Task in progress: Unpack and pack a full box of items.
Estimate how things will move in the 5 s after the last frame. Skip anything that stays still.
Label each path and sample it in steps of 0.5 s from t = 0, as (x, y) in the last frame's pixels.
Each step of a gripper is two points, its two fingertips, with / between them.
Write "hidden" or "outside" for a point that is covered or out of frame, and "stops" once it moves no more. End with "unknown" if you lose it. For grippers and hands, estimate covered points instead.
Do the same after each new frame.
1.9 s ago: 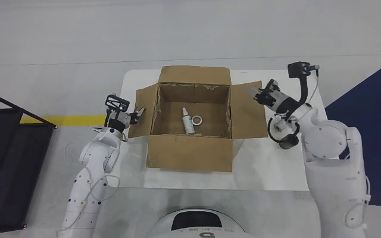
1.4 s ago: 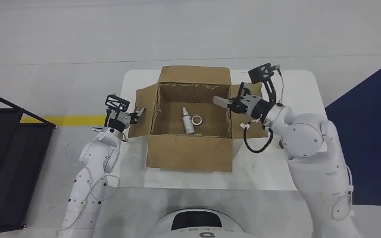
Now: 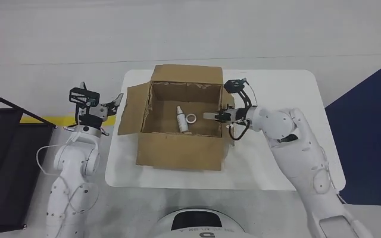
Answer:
open cardboard box: (183, 116) (174, 115) (168, 114) stops
white spray bottle: (182, 120) (173, 119) (168, 119) (168, 119) (168, 119) (168, 119) (168, 119) (169, 120) stops
small tape roll: (191, 118) (183, 117) stops
robot's left gripper: (81, 84)/(124, 95) (77, 85)/(120, 95) (87, 92)/(122, 98) (99, 84)/(133, 97) (143, 87)/(171, 108) (155, 107)/(181, 121) (154, 110)/(180, 119) (159, 111)/(185, 120) (170, 108)/(173, 109) (165, 107)/(171, 109) (153, 105)/(181, 109)
robot's right gripper: (202, 116)/(224, 109) (185, 115)/(207, 104) (180, 118)/(201, 98) (168, 113)/(189, 92) (177, 115)/(197, 95) (183, 115)/(202, 96) (186, 115)/(204, 96) (189, 115)/(207, 96) stops

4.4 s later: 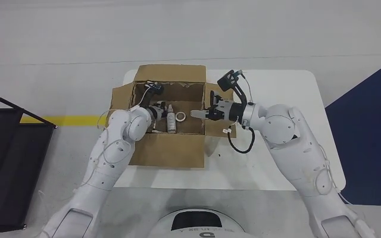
white spray bottle: (171, 120) (171, 120) (171, 120) (171, 120) (171, 114) (169, 106) (169, 101) (174, 101) (179, 99) (189, 95) (209, 94)
robot's left gripper: (166, 106)/(166, 107) (154, 105)/(180, 107) (155, 111)/(183, 114) (165, 113)/(179, 114) (169, 103)/(176, 104) (163, 89)/(171, 91) (166, 88)/(171, 89) (175, 90)/(180, 92) (179, 89)/(183, 91) (179, 88)/(183, 91) (159, 81)/(175, 94)
robot's right gripper: (189, 115)/(207, 96) (189, 115)/(207, 96) (189, 115)/(207, 96) (189, 115)/(207, 96) (189, 115)/(207, 96) (189, 115)/(207, 96) (189, 115)/(207, 96) (177, 117)/(199, 99) (165, 115)/(186, 100) (171, 106)/(176, 103) (199, 89)/(204, 87)

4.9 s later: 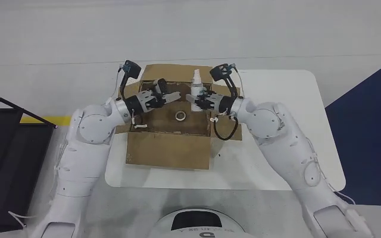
white spray bottle: (197, 92) (255, 102) (264, 106) (264, 114) (265, 123) (263, 128) (260, 130) stops
robot's left gripper: (166, 83)/(180, 95) (149, 85)/(173, 102) (150, 88)/(174, 103) (150, 88)/(174, 103) (150, 88)/(174, 103) (150, 88)/(174, 103) (150, 88)/(174, 103) (145, 94)/(171, 111) (144, 90)/(171, 106) (154, 93)/(180, 111) (164, 104)/(186, 118)
robot's right gripper: (187, 96)/(192, 93) (251, 95)/(257, 94) (256, 100)/(262, 100) (257, 117)/(263, 119) (257, 126)/(263, 127) (254, 130)/(267, 133) (256, 129)/(270, 132) (255, 124)/(283, 126) stops

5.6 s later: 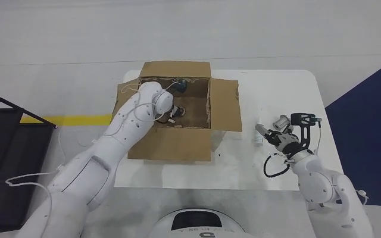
small tape roll: (180, 111) (180, 111) (180, 111) (180, 111) (180, 112) (184, 109) (184, 106) (177, 106) (187, 109) (196, 112) (200, 116)
robot's left gripper: (169, 107)/(183, 116) (175, 102)/(186, 110) (173, 105)/(179, 109) (176, 102)/(182, 109) (176, 107)/(182, 113) (182, 107)/(183, 107) (184, 103)/(185, 103) (177, 102)/(177, 102) (186, 99)/(186, 99) (196, 106)/(197, 107) (200, 110)/(200, 110)
robot's right gripper: (254, 125)/(283, 125) (254, 125)/(283, 125) (254, 125)/(283, 125) (254, 125)/(283, 125) (254, 125)/(283, 125) (254, 125)/(283, 125) (254, 125)/(283, 125) (251, 125)/(279, 124) (222, 124)/(247, 119) (205, 124)/(219, 119) (197, 120)/(210, 116)

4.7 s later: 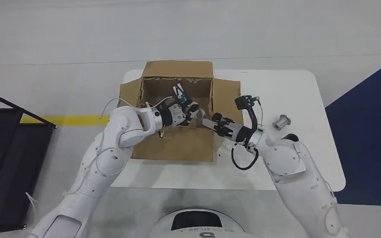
small tape roll: (199, 115) (201, 117) (200, 117) (204, 115) (268, 114) (277, 115) (311, 147) (309, 154) (303, 155) stops
robot's left gripper: (198, 108)/(199, 109) (200, 110)/(201, 111) (199, 110)/(200, 111) (195, 103)/(199, 112) (167, 85)/(186, 116) stops
robot's right gripper: (202, 121)/(213, 117) (196, 118)/(209, 115) (199, 115)/(200, 115) (205, 113)/(205, 113) (269, 112)/(269, 112) (278, 114)/(279, 114) (325, 148)/(325, 149) (308, 153)/(308, 153) (303, 152)/(306, 155) (308, 148)/(321, 163) (318, 143)/(334, 167)

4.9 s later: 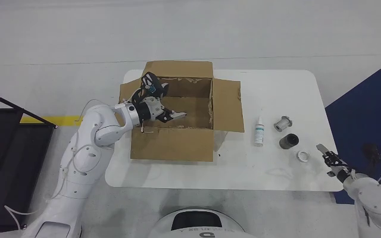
small tape roll: (303, 156) (303, 156) (303, 156) (303, 156) (302, 156) (302, 156) (305, 152) (309, 148) (302, 134) (259, 119) (227, 121)
robot's left gripper: (167, 85)/(186, 116) (167, 85)/(186, 116) (167, 85)/(186, 116) (167, 85)/(186, 116) (167, 85)/(186, 116) (167, 85)/(186, 116) (167, 85)/(186, 116) (167, 85)/(186, 116) (176, 89)/(184, 107) (188, 106)/(190, 108) (208, 113)/(211, 118)
robot's right gripper: (318, 143)/(334, 167) (318, 143)/(334, 167) (308, 149)/(334, 168) (306, 155)/(322, 163) (305, 155)/(320, 163) (307, 153)/(315, 157) (311, 154)/(311, 154) (313, 148)/(314, 148) (309, 133)/(310, 133) (262, 111)/(263, 111) (229, 118)/(229, 118)

